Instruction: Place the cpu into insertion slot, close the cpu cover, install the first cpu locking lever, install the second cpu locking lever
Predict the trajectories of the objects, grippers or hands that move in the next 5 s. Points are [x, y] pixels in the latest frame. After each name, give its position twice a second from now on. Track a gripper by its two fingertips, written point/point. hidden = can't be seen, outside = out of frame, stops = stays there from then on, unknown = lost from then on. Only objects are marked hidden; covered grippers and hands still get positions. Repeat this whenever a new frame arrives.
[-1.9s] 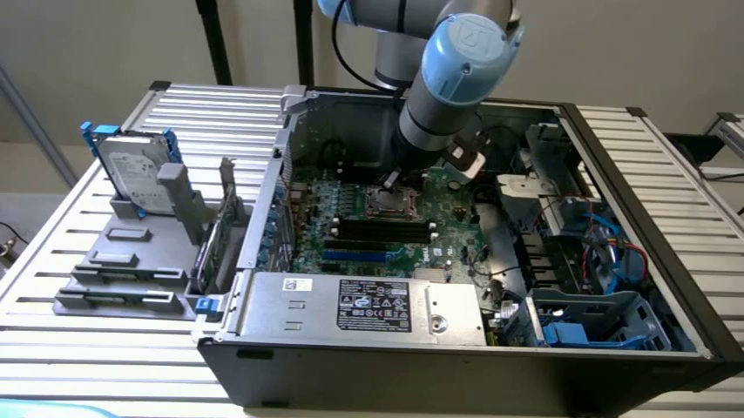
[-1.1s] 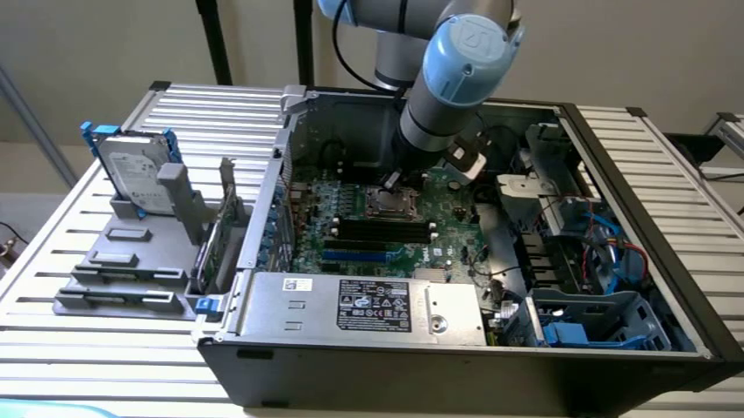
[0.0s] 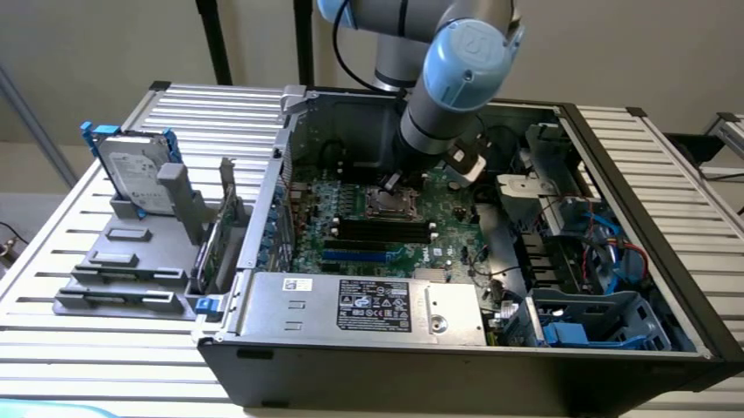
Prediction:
gripper: [398, 187]/[398, 186] [398, 185]/[398, 184] [396, 181]/[396, 181] [386, 179]/[387, 179] [382, 177]/[382, 177] [382, 177]/[382, 177] [382, 177]/[382, 177] [382, 177]/[382, 177] [382, 179]/[382, 179] [382, 183]/[383, 183] [383, 186]/[383, 186]

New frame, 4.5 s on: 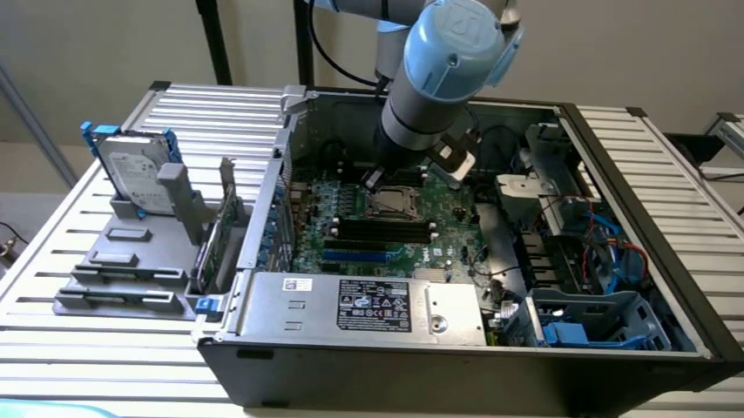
gripper: [382, 183]/[383, 183] [383, 186]/[383, 186] [383, 190]/[384, 190] [382, 195]/[382, 195] [379, 197]/[379, 197] [375, 199]/[375, 199] [371, 201]/[371, 200] [371, 203]/[372, 203] [370, 204]/[370, 204] [368, 206]/[368, 205] [366, 209]/[366, 209]

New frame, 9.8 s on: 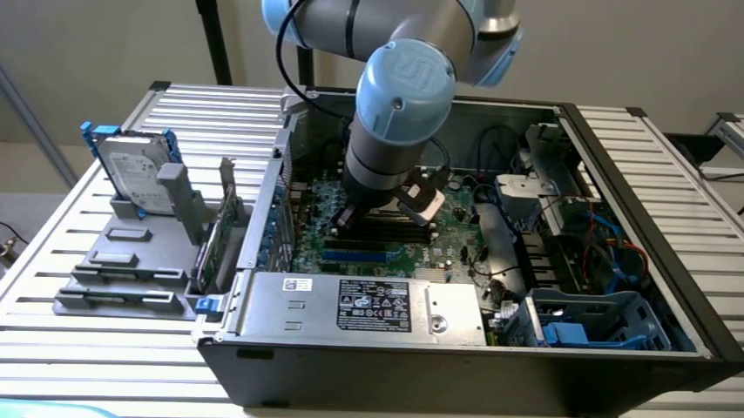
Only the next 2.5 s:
gripper: [359, 218]/[359, 218] [358, 215]/[358, 214] [358, 207]/[358, 207] [357, 200]/[357, 200] stops

